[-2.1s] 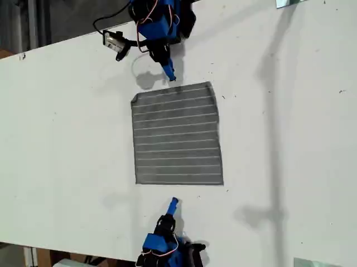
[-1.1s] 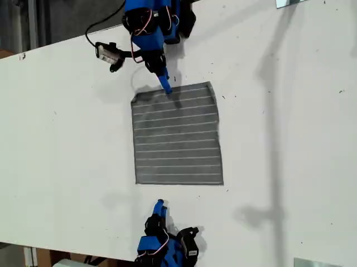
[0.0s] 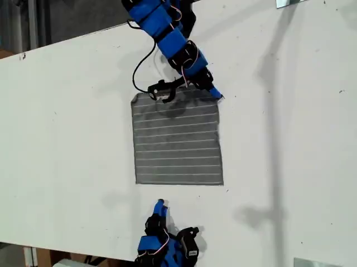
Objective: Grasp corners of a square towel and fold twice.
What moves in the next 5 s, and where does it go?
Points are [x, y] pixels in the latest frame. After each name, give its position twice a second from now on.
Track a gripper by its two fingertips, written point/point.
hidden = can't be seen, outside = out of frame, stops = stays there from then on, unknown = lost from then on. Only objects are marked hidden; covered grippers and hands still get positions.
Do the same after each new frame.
gray striped towel: [176, 136] [177, 137] [177, 137] [178, 137] [179, 139] [179, 142] [175, 145] [168, 149] [162, 153] [150, 156] [149, 154]
robot's left gripper: [164, 205]/[163, 201] [168, 203]/[167, 200] [190, 183]/[191, 177] [211, 186]/[214, 178] [219, 186]/[220, 182] [222, 183]/[222, 182] [204, 168]/[204, 168] [169, 183]/[169, 183] [162, 197]/[162, 197] [145, 201]/[145, 201] [145, 196]/[145, 196]
robot's right gripper: [209, 88]/[203, 77] [210, 93]/[210, 93] [209, 93]/[209, 93] [209, 93]/[209, 93] [209, 92]/[209, 92] [206, 90]/[206, 89] [181, 90]/[181, 90] [148, 103]/[148, 103] [132, 124]/[132, 124] [114, 122]/[114, 121] [117, 117]/[117, 117]

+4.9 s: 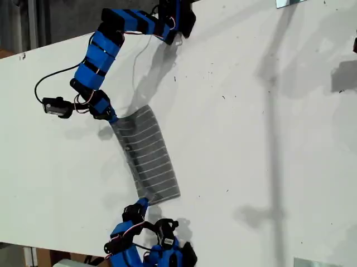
gray striped towel: [148, 155] [152, 154] [154, 154] [155, 154] [155, 154] [156, 153] [155, 153] [154, 150] [148, 123] [148, 110] [149, 119]
robot's left gripper: [144, 198]/[144, 198] [149, 195]/[149, 194] [155, 194]/[155, 194] [160, 193]/[160, 192] [159, 193]/[160, 186] [157, 195]/[158, 189] [157, 195]/[158, 188] [164, 209]/[164, 203] [173, 210]/[171, 205] [176, 209]/[174, 204] [175, 206]/[173, 200]
robot's right gripper: [113, 119]/[113, 119] [129, 112]/[129, 112] [138, 109]/[138, 109] [143, 109]/[143, 108] [141, 106]/[136, 92] [126, 99]/[121, 82] [128, 104]/[122, 85] [137, 98]/[132, 82] [142, 77]/[142, 77] [137, 74]/[137, 74] [124, 113]/[123, 112]

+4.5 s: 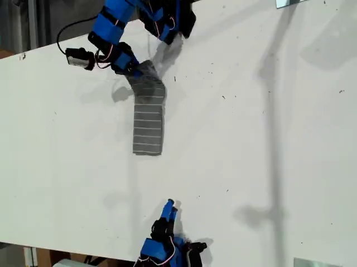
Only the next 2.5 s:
gray striped towel: [148, 109] [148, 119] [149, 129] [150, 135] stops
robot's right gripper: [139, 72]/[139, 72] [124, 111]/[124, 110] [127, 131]/[127, 131] [119, 132]/[115, 119] [147, 88]/[146, 82] [157, 70]/[158, 65]

